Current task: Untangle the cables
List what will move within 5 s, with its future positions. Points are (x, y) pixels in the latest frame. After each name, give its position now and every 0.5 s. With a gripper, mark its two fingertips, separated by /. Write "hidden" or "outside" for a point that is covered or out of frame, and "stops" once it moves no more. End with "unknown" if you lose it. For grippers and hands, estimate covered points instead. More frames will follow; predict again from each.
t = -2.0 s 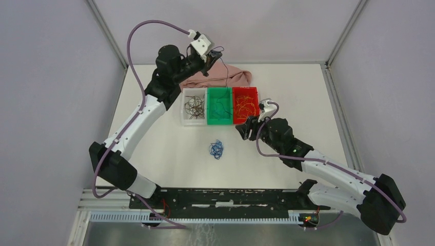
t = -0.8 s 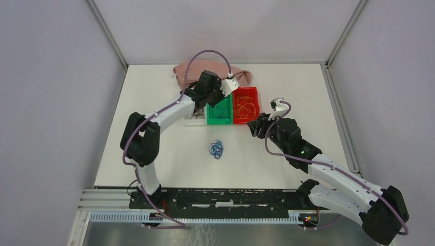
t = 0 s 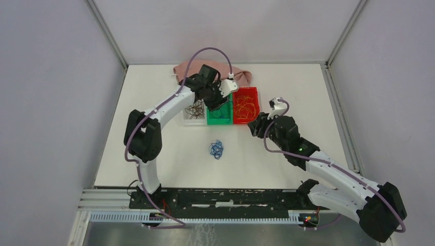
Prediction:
robot's left gripper: (215, 100)/(219, 109) (203, 83)/(211, 98) (199, 90)/(208, 104) (194, 89)/(205, 102) (182, 84)/(196, 98) (182, 101)/(195, 115) (190, 127)/(199, 140) (203, 137)/(211, 148) (210, 139)/(216, 148) (212, 142)/(216, 149) (214, 145)/(217, 149)
robot's right gripper: (248, 123)/(256, 122) (224, 103)/(232, 101) (219, 106)/(222, 105) (210, 99)/(218, 97) (210, 107)/(221, 101) (220, 146)/(227, 141) (217, 145)/(222, 142) (223, 148)/(228, 146) (222, 148)/(226, 147) (226, 144)/(229, 143) (226, 146)/(230, 145)

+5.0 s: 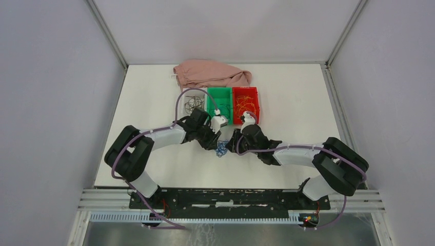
blue cable: (222, 149) (221, 149) (221, 149) (222, 149) (222, 151) (222, 149) (220, 146) (216, 136) (213, 138) (208, 141) (209, 141)
dark purple cable: (222, 149) (221, 148) (221, 149) (222, 149) (222, 151) (222, 149) (220, 146) (216, 137) (213, 139) (208, 141) (209, 141)
robot's left gripper: (215, 145)/(217, 148) (217, 142)/(217, 142) (217, 140)/(217, 140) (216, 144)/(217, 146) (219, 144)/(220, 146) (221, 142)/(222, 144) (219, 139)/(219, 139) (215, 124)/(215, 124) (210, 124)/(210, 124) (209, 123)/(209, 123) (213, 121)/(213, 121)
robot's right gripper: (226, 145)/(230, 145) (228, 143)/(231, 143) (229, 140)/(234, 140) (230, 140)/(236, 140) (230, 140)/(235, 140) (233, 142)/(238, 142) (234, 139)/(238, 139) (226, 132)/(234, 130) (221, 126)/(228, 123) (214, 128)/(220, 126) (205, 129)/(209, 127)

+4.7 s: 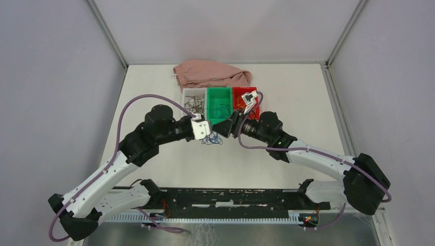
blue cable: (211, 139) (206, 143) (204, 139) (207, 133) (211, 135) (210, 137) (207, 139) (201, 142) (202, 140) (208, 129) (212, 127)
dark purple cable: (212, 139) (206, 143) (204, 141) (208, 135) (211, 136) (210, 139) (207, 140) (201, 143) (202, 141) (210, 131) (212, 129)
robot's left gripper: (211, 122)/(211, 122) (214, 119)/(214, 119) (214, 112)/(214, 112) (209, 109)/(209, 109) (208, 116)/(208, 116) (205, 117)/(205, 117) (205, 118)/(205, 118) (206, 119)/(206, 119) (205, 118)/(205, 118) (205, 118)/(205, 118) (211, 122)/(211, 122)
robot's right gripper: (210, 127)/(215, 125) (201, 131)/(205, 129) (202, 135)/(205, 134) (218, 136)/(226, 133) (217, 127)/(225, 121) (207, 132)/(216, 125) (205, 128)/(213, 122) (202, 125)/(211, 119) (199, 129)/(207, 123) (208, 118)/(215, 115) (209, 118)/(216, 116)

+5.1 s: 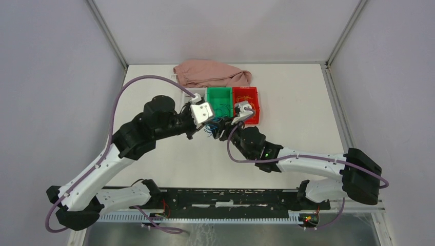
blue cable: (212, 128) (217, 127) (215, 111) (207, 84) (197, 75) (214, 106) (219, 109) stops
dark purple cable: (212, 130) (215, 135) (221, 140) (230, 143) (228, 148) (227, 151) stops
robot's left gripper: (212, 120)/(212, 120) (216, 114)/(216, 114) (212, 91)/(212, 91) (203, 70)/(203, 70) (188, 48)/(188, 48) (218, 96)/(218, 96) (218, 92)/(218, 92) (220, 91)/(220, 91) (218, 101)/(218, 101) (218, 107)/(218, 107) (217, 85)/(227, 99)
robot's right gripper: (209, 120)/(216, 118) (210, 126)/(216, 123) (216, 136)/(223, 134) (223, 143)/(226, 142) (227, 148)/(230, 147) (233, 143)/(235, 143) (240, 144)/(246, 143) (243, 144)/(249, 143) (245, 143)/(250, 142) (236, 146)/(246, 144) (228, 152)/(241, 148)

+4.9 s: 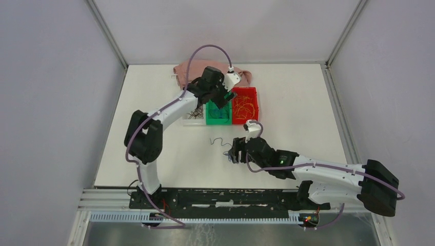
dark purple cable: (228, 152) (226, 151) (223, 142) (221, 100) (220, 107) stops
robot's left gripper: (217, 89)/(227, 102) (190, 78)/(204, 90) (161, 89)/(177, 97) (155, 90)/(172, 96) (153, 89)/(169, 95) (149, 89)/(166, 94) (150, 94)/(166, 98) (150, 92)/(167, 96) (159, 121)/(174, 123) (163, 116)/(179, 119) (159, 118)/(176, 120)
robot's right gripper: (229, 151)/(242, 148) (225, 156)/(235, 153) (226, 144)/(226, 144) (221, 103)/(221, 103) (216, 104)/(216, 104) (217, 107)/(217, 107) (215, 105)/(224, 103) (224, 85)/(242, 82) (294, 117)/(313, 124) (310, 125)/(327, 134) (299, 117)/(317, 124)

